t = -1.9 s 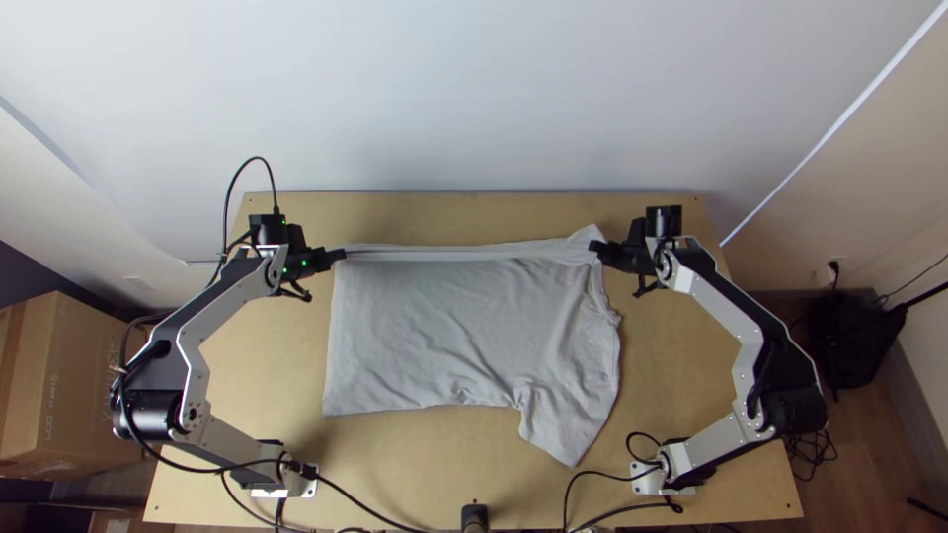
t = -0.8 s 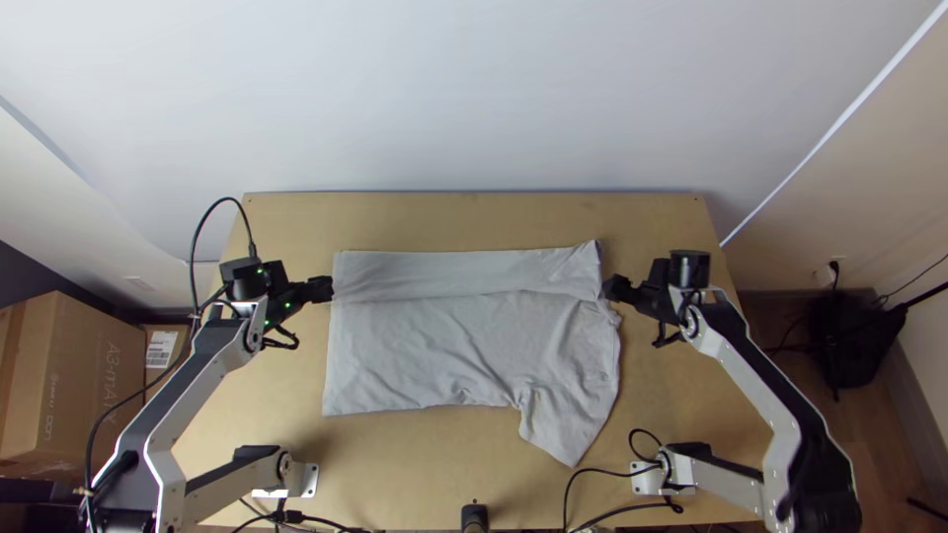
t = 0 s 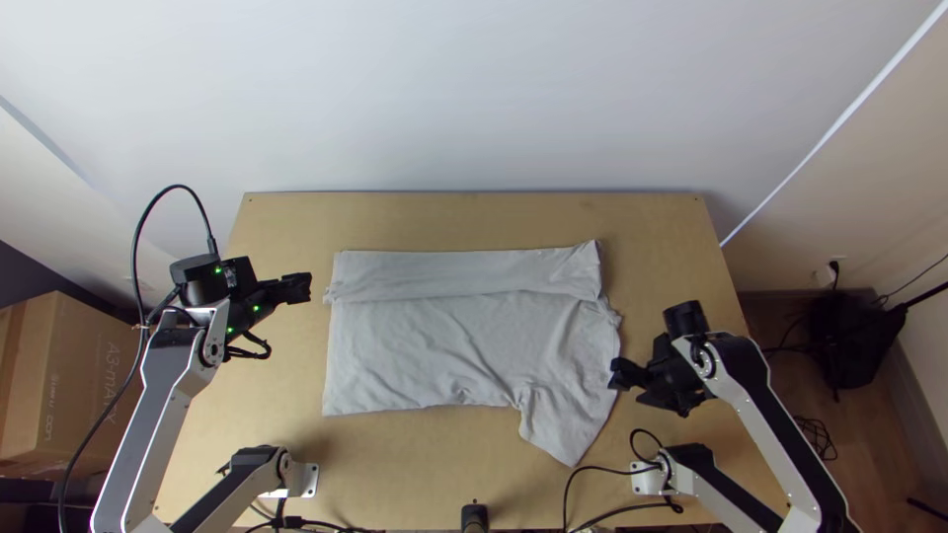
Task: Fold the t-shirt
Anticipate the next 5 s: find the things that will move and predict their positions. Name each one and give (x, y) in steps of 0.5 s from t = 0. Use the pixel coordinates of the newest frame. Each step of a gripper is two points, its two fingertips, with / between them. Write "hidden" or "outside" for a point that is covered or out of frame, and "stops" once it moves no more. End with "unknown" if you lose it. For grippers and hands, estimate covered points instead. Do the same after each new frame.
light grey t-shirt: (481, 336) (481, 336) (481, 336) (481, 336) (481, 336) (481, 335) (480, 334) (480, 332) (479, 329) (473, 316) (473, 305)
robot's left gripper: (278, 284)/(317, 276) (276, 281)/(315, 272) (279, 281)/(318, 273) (283, 287)/(322, 280) (304, 362)/(342, 375) (306, 388)/(340, 406) (307, 400)/(340, 420) (314, 399)/(346, 420) (309, 386)/(341, 407) (322, 344)/(322, 344) (326, 304)/(326, 304)
robot's right gripper: (601, 384)/(640, 400) (583, 422)/(624, 432) (570, 430)/(610, 439) (570, 436)/(609, 443) (567, 439)/(606, 442) (564, 427)/(601, 428) (565, 420)/(602, 420) (568, 404)/(605, 406) (586, 385)/(623, 389) (593, 342)/(631, 347) (588, 300)/(625, 306)

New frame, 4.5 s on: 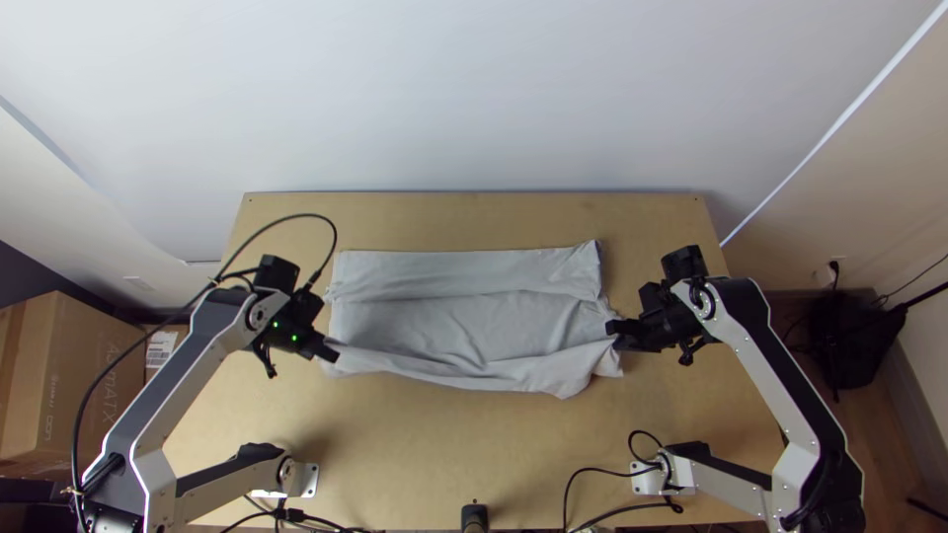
light grey t-shirt: (472, 317) (473, 306) (474, 295) (474, 290) (473, 289) (472, 289) (472, 289) (472, 289) (464, 289) (442, 291) (420, 292)
robot's left gripper: (322, 351)/(322, 351) (310, 301)/(342, 312) (321, 275)/(326, 277) (330, 260)/(330, 260) (315, 256)/(349, 258) (301, 262)/(330, 255) (308, 286)/(333, 276) (326, 292)/(351, 283) (345, 291)/(371, 285) (292, 311)/(317, 299) (254, 318)/(281, 306)
robot's right gripper: (593, 344)/(631, 349) (589, 304)/(626, 309) (581, 264)/(616, 271) (577, 243)/(609, 252) (573, 239)/(604, 250) (604, 215)/(633, 233) (623, 174)/(628, 209) (625, 173)/(630, 209) (627, 172)/(632, 208) (623, 185)/(628, 220) (620, 188)/(625, 222)

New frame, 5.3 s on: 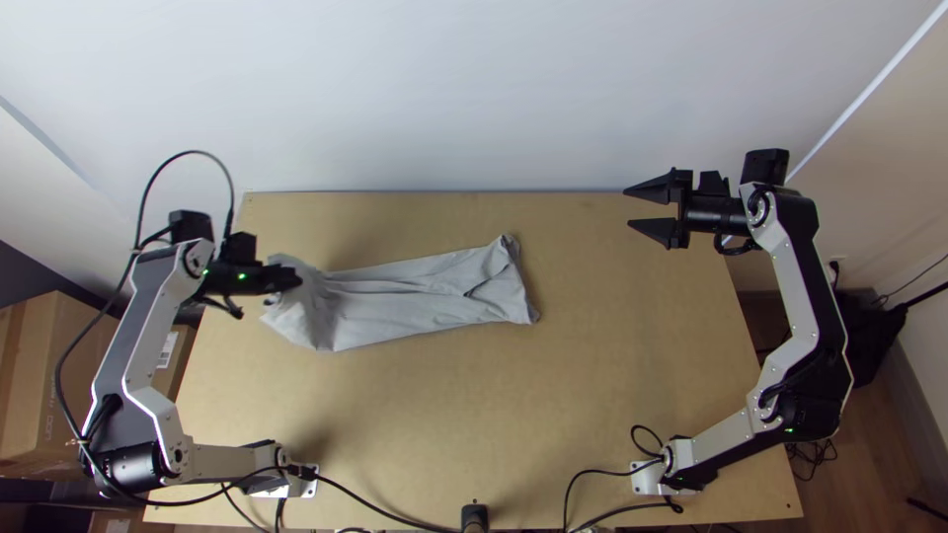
light grey t-shirt: (407, 293) (439, 288) (459, 285) (463, 285) (464, 286) (464, 286) (464, 286) (464, 286) (478, 279) (554, 240) (645, 233)
robot's left gripper: (289, 285)/(319, 280) (385, 256)/(418, 257) (466, 256)/(499, 260) (506, 269)/(539, 281) (514, 237)/(550, 250) (471, 200)/(508, 208) (324, 136)/(369, 133) (273, 148)/(318, 139) (258, 150)/(304, 140) stops
robot's right gripper: (619, 189)/(625, 222) (631, 196)/(636, 230) (634, 226)/(639, 259) (624, 254)/(631, 284) (595, 259)/(609, 284) (568, 263)/(587, 284) (528, 256)/(549, 272) (489, 254)/(511, 265) (498, 253)/(519, 265) (586, 219)/(602, 240) (688, 223)/(697, 251)

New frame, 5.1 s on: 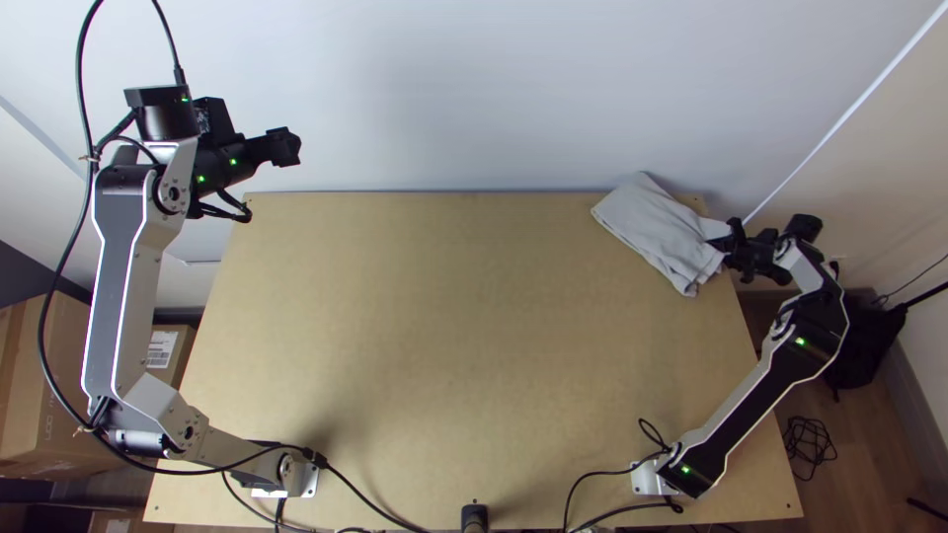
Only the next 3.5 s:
robot's left gripper: (261, 150)/(307, 141) (253, 148)/(300, 138) (202, 140)/(251, 125) (121, 144)/(185, 132) (139, 262)/(207, 256) (225, 319)/(276, 314) (239, 327)/(286, 321) (239, 327)/(286, 321)
robot's right gripper: (701, 227)/(709, 256) (726, 215)/(749, 238) (754, 107)/(809, 115) (785, 99)/(862, 99) (755, 272)/(830, 262) (675, 304)/(721, 303) (632, 327)/(672, 328) (637, 327)/(678, 329)

